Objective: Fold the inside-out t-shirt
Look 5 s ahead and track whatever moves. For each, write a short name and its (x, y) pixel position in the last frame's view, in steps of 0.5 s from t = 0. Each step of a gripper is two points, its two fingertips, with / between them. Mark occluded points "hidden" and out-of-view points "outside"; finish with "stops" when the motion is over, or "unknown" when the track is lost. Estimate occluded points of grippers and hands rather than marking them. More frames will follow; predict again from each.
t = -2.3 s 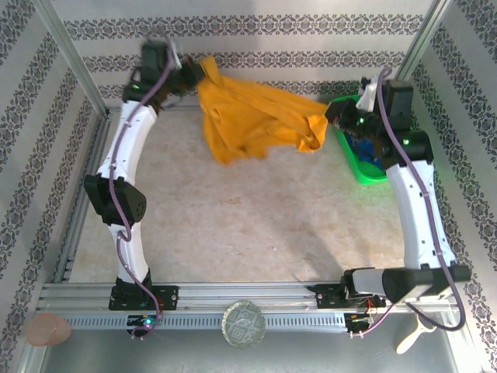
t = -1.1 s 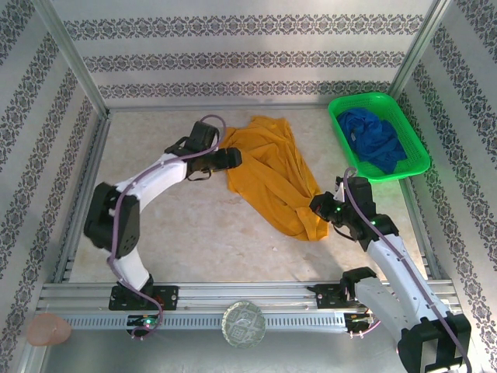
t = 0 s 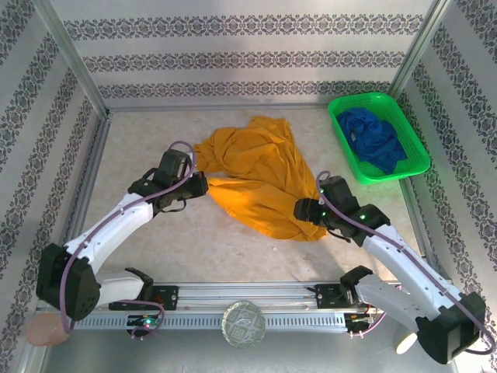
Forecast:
orange t-shirt: (263, 176) (260, 177) (260, 177) (245, 128) (245, 104) (240, 124) (238, 139) (245, 137) (246, 163) (247, 173) (248, 174)
robot's left gripper: (206, 184)/(206, 184) (202, 187)/(202, 187) (201, 188)/(201, 188) (161, 121)/(161, 121) (100, 30)/(100, 30) (138, 32)/(138, 32) (128, 12)/(128, 12) (159, 108)/(159, 108) (176, 220)/(176, 220) (174, 229)/(174, 229) (171, 213)/(182, 204)
robot's right gripper: (298, 209)/(316, 213) (301, 234)/(320, 236) (304, 229)/(309, 230) (322, 143)/(322, 143) (388, 56)/(388, 56) (351, 51)/(351, 51) (336, 5)/(336, 6) (322, 148)/(323, 149) (319, 225)/(319, 225) (327, 228)/(328, 229) (333, 228)/(342, 242)

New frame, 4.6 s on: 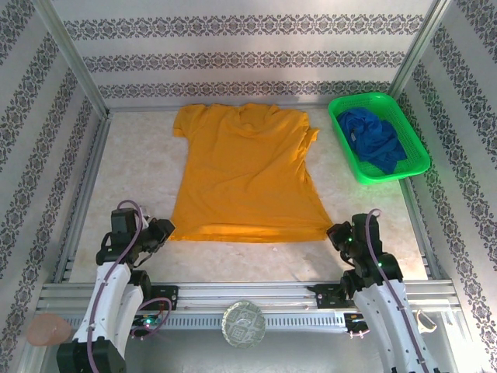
orange t-shirt: (248, 174) (248, 174) (249, 174) (249, 174) (251, 173) (253, 171) (253, 170) (252, 171) (253, 170) stops
robot's left gripper: (173, 230)/(175, 227) (182, 211)/(196, 206) (229, 231)/(244, 240) (246, 235)/(252, 240) (253, 229)/(253, 229) (255, 220)/(255, 220) (244, 218)/(257, 228) (243, 219)/(258, 235) (259, 211)/(263, 215) (250, 211)/(266, 226) (259, 194)/(259, 194)
robot's right gripper: (331, 230)/(331, 230) (332, 222)/(342, 235) (293, 216)/(308, 224) (301, 216)/(318, 230) (292, 224)/(308, 240) (274, 220)/(286, 239) (258, 208)/(258, 209) (255, 202)/(255, 202) (266, 202)/(266, 202) (267, 198)/(267, 199) (280, 202)/(281, 208)

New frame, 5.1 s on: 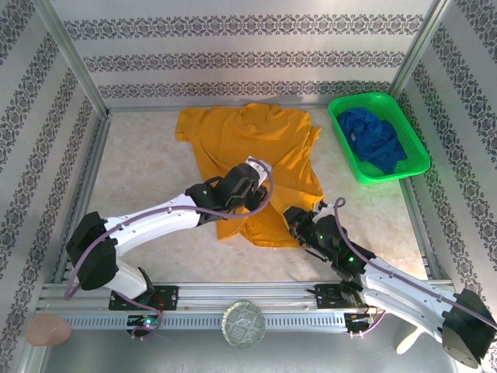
orange t-shirt: (256, 168) (260, 167) (262, 170) (263, 176) (266, 182) (276, 185) (285, 189) (289, 187) (285, 176) (284, 164) (283, 162)
robot's left gripper: (261, 188)/(261, 188) (265, 185)/(265, 185) (268, 182)/(268, 182) (269, 189)/(269, 189) (306, 202)/(307, 202) (327, 191)/(327, 191) (342, 216)/(342, 217) (350, 211)/(350, 211) (345, 205)/(345, 205) (344, 204)/(344, 204) (355, 209)/(355, 209)
robot's right gripper: (282, 210)/(283, 213) (263, 214)/(263, 214) (253, 208)/(253, 208) (255, 194)/(255, 194) (259, 173)/(263, 182) (261, 158)/(265, 172) (263, 156)/(266, 171) (272, 162)/(276, 183) (274, 181)/(275, 185) (259, 152)/(259, 153) (244, 141)/(244, 141)

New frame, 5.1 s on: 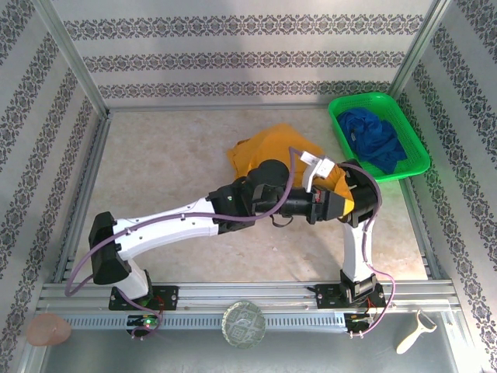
orange t-shirt: (283, 162) (264, 165) (255, 177) (250, 184) (254, 178) (258, 179) (258, 181) (254, 183) (237, 175) (236, 175) (246, 174)
robot's left gripper: (352, 204)/(352, 204) (215, 110)/(215, 110) (199, 153)/(200, 153) (188, 154)/(198, 142) (238, 165)/(252, 162) (219, 157)/(236, 156) (239, 158)/(257, 153) (239, 134)/(239, 134) (234, 124)/(234, 124) (239, 134)/(239, 134) (224, 132)/(226, 127)
robot's right gripper: (245, 146)/(245, 146) (248, 172)/(248, 173) (247, 153)/(247, 153) (259, 138)/(260, 138) (256, 107)/(257, 107) (266, 133)/(266, 133) (263, 134)/(264, 134) (284, 156)/(289, 157) (279, 164)/(295, 165) (248, 147)/(254, 146) (286, 138)/(286, 138)

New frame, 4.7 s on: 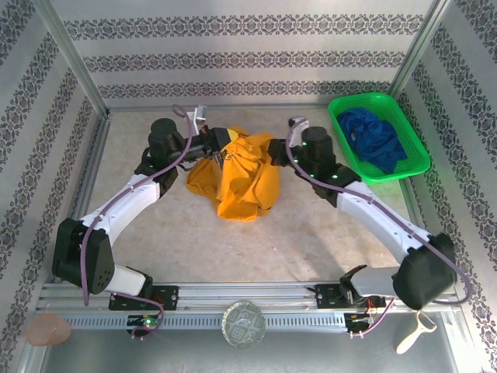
orange t-shirt: (238, 175) (251, 173) (256, 176) (258, 176) (258, 176) (253, 176) (248, 176) (248, 176) (248, 165) (252, 47) (253, 96)
robot's left gripper: (237, 135)/(237, 135) (216, 140)/(222, 134) (218, 156)/(242, 165) (247, 168)/(269, 184) (246, 142)/(246, 142) (250, 127)/(250, 127) (251, 129)/(251, 129) (251, 130)/(251, 130) (240, 94)/(240, 94) outside (230, 138)/(230, 137)
robot's right gripper: (270, 142)/(270, 142) (280, 138)/(280, 138) (276, 136)/(276, 136) (272, 136)/(273, 136) (279, 137)/(279, 137) (281, 157)/(295, 161) (260, 164)/(280, 161) (264, 146)/(281, 146) (264, 126)/(264, 126) (293, 35)/(293, 35) (276, 161)/(276, 161)

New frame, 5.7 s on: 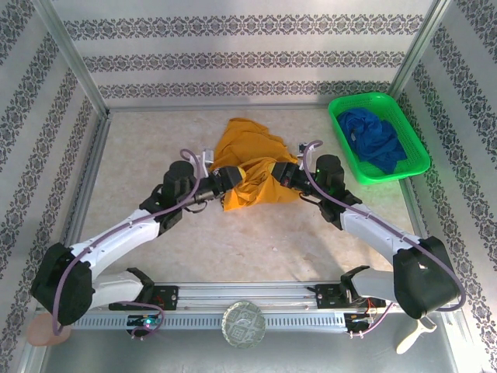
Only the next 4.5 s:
robot's left gripper: (235, 180)/(244, 173) (237, 189)/(250, 182) (248, 186)/(248, 186) (246, 165)/(246, 165) (241, 161)/(241, 161) (241, 161)/(241, 161) (240, 161)/(240, 161) (231, 161)/(231, 161) (242, 169)/(244, 168) (208, 169)/(217, 163)
robot's right gripper: (269, 166)/(269, 166) (269, 166)/(269, 167) (269, 166)/(269, 167) (281, 178)/(281, 179) (276, 167)/(292, 169) (244, 170)/(263, 166) (248, 164)/(258, 164) (256, 163)/(257, 163) (245, 162)/(245, 162) (255, 159)/(255, 159)

